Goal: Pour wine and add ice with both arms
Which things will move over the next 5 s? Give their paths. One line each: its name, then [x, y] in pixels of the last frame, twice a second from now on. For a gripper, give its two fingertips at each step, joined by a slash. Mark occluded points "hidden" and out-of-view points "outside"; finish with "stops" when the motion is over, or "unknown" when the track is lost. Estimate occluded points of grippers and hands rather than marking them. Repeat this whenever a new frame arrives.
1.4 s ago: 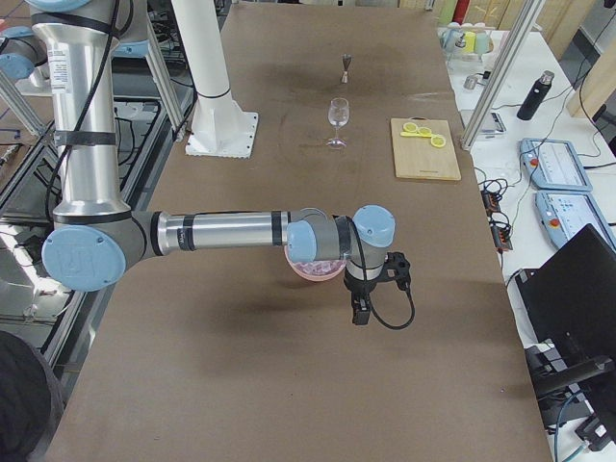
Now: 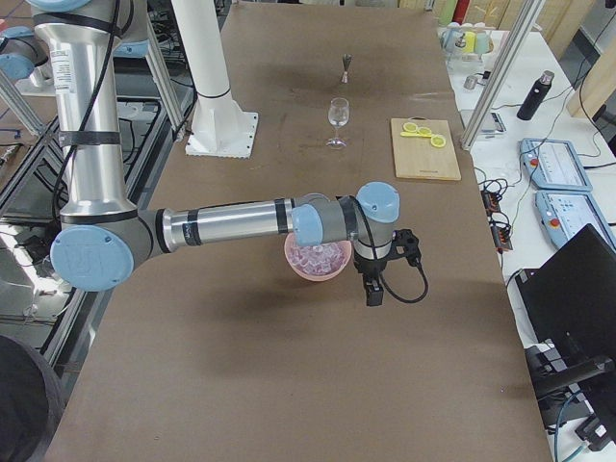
robot's left gripper: [342, 3]/[339, 11] [350, 2]/[346, 9] outside/[357, 6] outside/[363, 5] outside/[368, 6] [371, 11]/[365, 16] [360, 27]/[355, 34] [352, 36]/[346, 45] [344, 47]/[339, 57] [345, 55]/[341, 66] [345, 60]/[342, 70]
robot's right gripper: [360, 276]/[368, 306] [371, 264]/[384, 292] [372, 262]/[386, 290] [372, 261]/[386, 289] [364, 269]/[377, 298] stops

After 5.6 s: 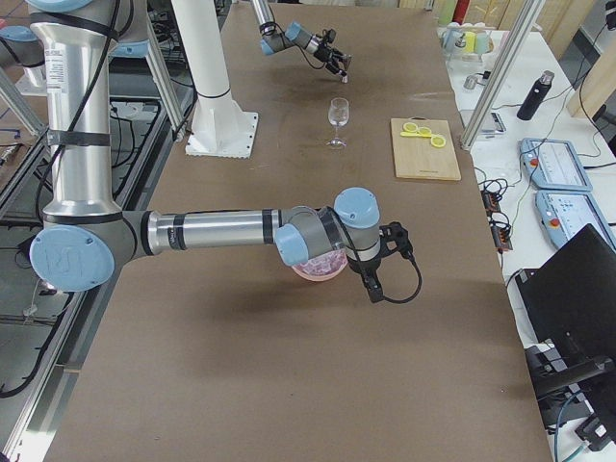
steel jigger: [346, 68] [346, 68] [346, 68] [346, 68] [346, 68] [344, 70] [342, 74] [339, 78] [336, 81] [341, 78] [346, 75]
robot's left gripper: [347, 69]/[344, 79] [348, 71]/[345, 80] [348, 73]/[346, 80] [349, 76]/[348, 78] [349, 75]/[348, 77] [349, 76]/[347, 78] [347, 81]/[344, 84] [339, 90]/[336, 92] [339, 93]/[335, 95] [347, 90]/[343, 92] [349, 90]/[345, 91]

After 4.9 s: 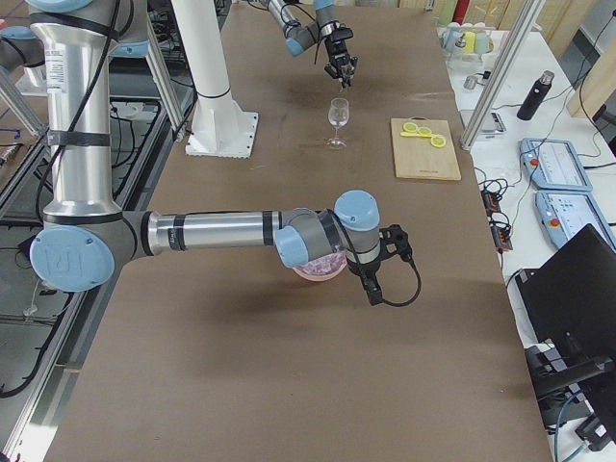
steel jigger: [346, 75] [346, 75] [347, 76] [345, 78] [342, 81] [339, 83] [337, 86] [338, 85] stops
robot's left gripper: [349, 90]/[344, 91] [351, 91]/[346, 92] [350, 91]/[345, 93] [349, 95]/[344, 96] [344, 96]/[339, 97] [340, 97]/[336, 98] [339, 99]/[334, 100] [341, 97]/[336, 99] stops

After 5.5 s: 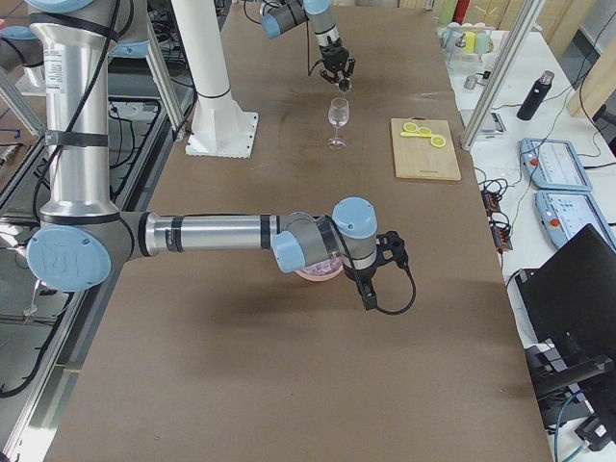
steel jigger: [344, 82] [346, 80] [345, 80] [343, 80] [341, 80] [339, 81] [337, 81] [337, 81] [346, 73] [354, 65] [362, 58]
robot's left gripper: [346, 91]/[341, 93] [349, 88]/[344, 90] [349, 86]/[345, 88] [346, 87]/[342, 90] [344, 86]/[339, 88] [343, 85]/[338, 87] [341, 84]/[336, 86] [341, 85]/[336, 87] [341, 82]/[336, 85] [351, 76]/[346, 78] [365, 67]/[360, 70]

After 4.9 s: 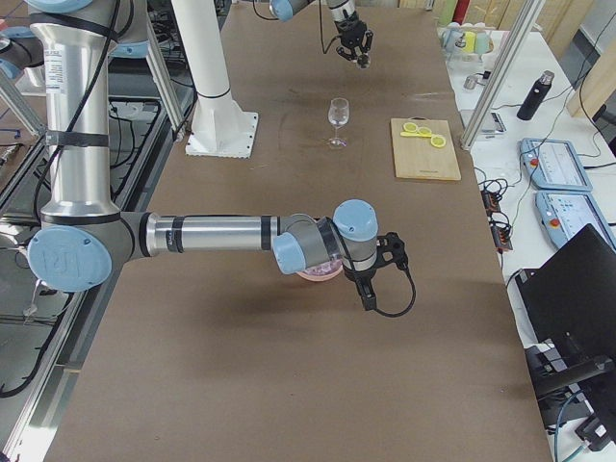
robot's left gripper: [364, 68]/[359, 70] [370, 64]/[366, 67] [372, 61]/[368, 64] [366, 58]/[364, 60] [369, 58]/[367, 59] [370, 60]/[369, 61] [359, 71]/[358, 73] [354, 67]/[353, 69] stops

